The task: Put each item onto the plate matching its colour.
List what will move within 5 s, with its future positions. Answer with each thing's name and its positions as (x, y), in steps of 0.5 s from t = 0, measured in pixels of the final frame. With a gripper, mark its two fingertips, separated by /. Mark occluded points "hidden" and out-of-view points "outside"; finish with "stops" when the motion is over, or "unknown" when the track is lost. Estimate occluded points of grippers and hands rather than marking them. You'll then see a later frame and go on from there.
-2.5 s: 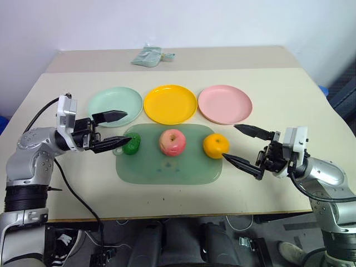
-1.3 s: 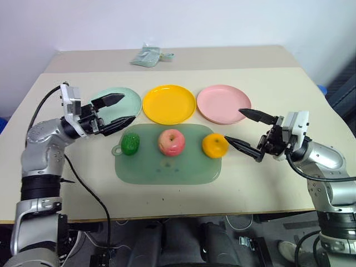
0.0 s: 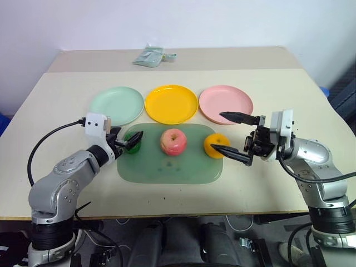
green avocado: (132, 143) (132, 143) (135, 142) (136, 137) (129, 122) (123, 113) (118, 106) (116, 106) (114, 107) stops
left gripper: (122, 127)/(143, 131) (126, 132)/(149, 135) (127, 137)/(149, 140) (128, 132)/(146, 133) (120, 117)/(139, 119) (115, 108)/(135, 110) (110, 100)/(132, 102) (128, 103)/(145, 111) (146, 106)/(158, 120) (146, 115)/(154, 130) (136, 117)/(143, 140)
right gripper: (219, 114)/(210, 145) (211, 123)/(205, 157) (211, 125)/(206, 158) (212, 124)/(206, 157) (215, 117)/(206, 147) (217, 108)/(205, 136) (219, 101)/(204, 127) (220, 103)/(206, 129) (220, 105)/(207, 132) (217, 106)/(205, 133) (185, 109)/(172, 136)

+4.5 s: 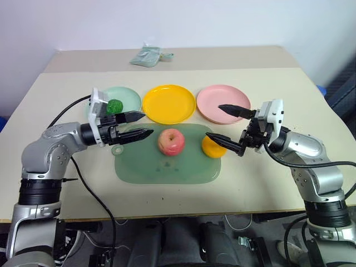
pink-red apple: (171, 142) (171, 142) (171, 142) (171, 142) (188, 127) (204, 112) (223, 100) (230, 101) (234, 103) stops
left gripper: (146, 115)/(154, 130) (136, 117)/(143, 140) (136, 118)/(143, 141) (137, 120)/(144, 144) (142, 117)/(151, 139) (146, 114)/(157, 135) (153, 111)/(166, 131) (157, 105)/(172, 126) (158, 106)/(172, 128) (154, 113)/(166, 134) (151, 119)/(161, 141)
right gripper: (217, 106)/(205, 133) (185, 109)/(172, 136) (175, 123)/(165, 147) (174, 127)/(164, 149) (192, 114)/(181, 131) (210, 101)/(197, 114) (230, 89)/(216, 98) (237, 91)/(222, 100) (241, 77)/(221, 88) (229, 101)/(213, 116) (217, 124)/(206, 144)

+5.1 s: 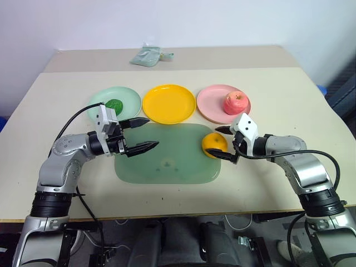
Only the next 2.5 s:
yellow-orange citrus fruit: (215, 146) (203, 132) (188, 114) (174, 101) (171, 107) (168, 111)
left gripper: (150, 120)/(160, 142) (147, 115)/(159, 135) (143, 109)/(157, 127) (140, 105)/(156, 122) (138, 106)/(154, 124) (134, 108)/(149, 126)
right gripper: (215, 129)/(205, 150) (204, 117)/(193, 136) (190, 101)/(177, 118) (180, 88)/(166, 104) (188, 82)/(172, 99) (199, 87)/(185, 107)

